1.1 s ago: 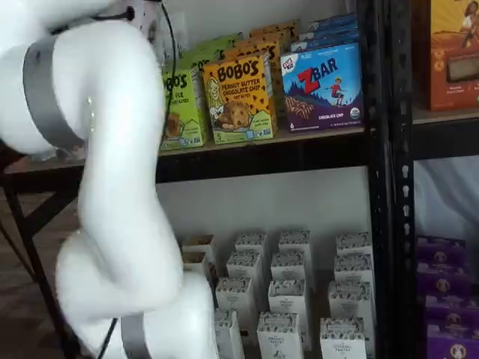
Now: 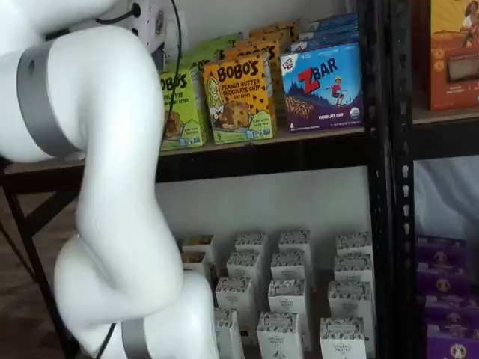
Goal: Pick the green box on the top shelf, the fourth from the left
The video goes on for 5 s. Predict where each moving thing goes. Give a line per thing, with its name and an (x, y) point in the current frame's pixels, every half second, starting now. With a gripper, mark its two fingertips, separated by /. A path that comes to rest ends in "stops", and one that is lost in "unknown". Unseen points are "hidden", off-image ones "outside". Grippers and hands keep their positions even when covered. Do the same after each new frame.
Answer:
robot gripper: (155, 87)/(161, 64) (160, 85)/(166, 61) (165, 84)/(171, 59) (171, 83)/(177, 58) (174, 87)/(182, 61) (176, 92)/(184, 64) (178, 96)/(185, 67) (179, 97)/(185, 72) (181, 97)/(184, 79) (181, 96)/(183, 87) (181, 96)/(183, 87)

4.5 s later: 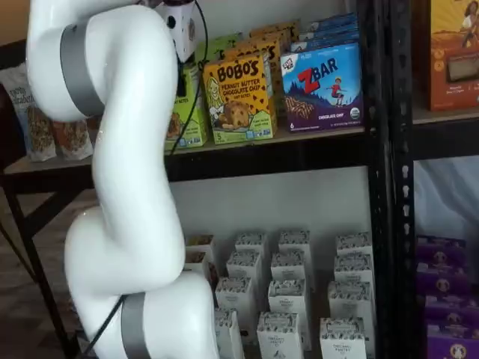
green Bobo's apple pie box: (177, 109) (177, 109) (177, 109) (177, 109) (177, 108) (179, 105) (180, 105) (179, 104) (177, 103) (173, 102) (169, 101)
robot gripper: (181, 96)/(183, 87) (181, 96)/(183, 87) (181, 96)/(183, 88) (181, 96)/(183, 88) (181, 96)/(183, 88) (180, 94)/(182, 87) (181, 93)/(183, 85) (180, 92)/(182, 85) (177, 91)/(179, 83) (171, 87)/(174, 80) (166, 84)/(169, 77)

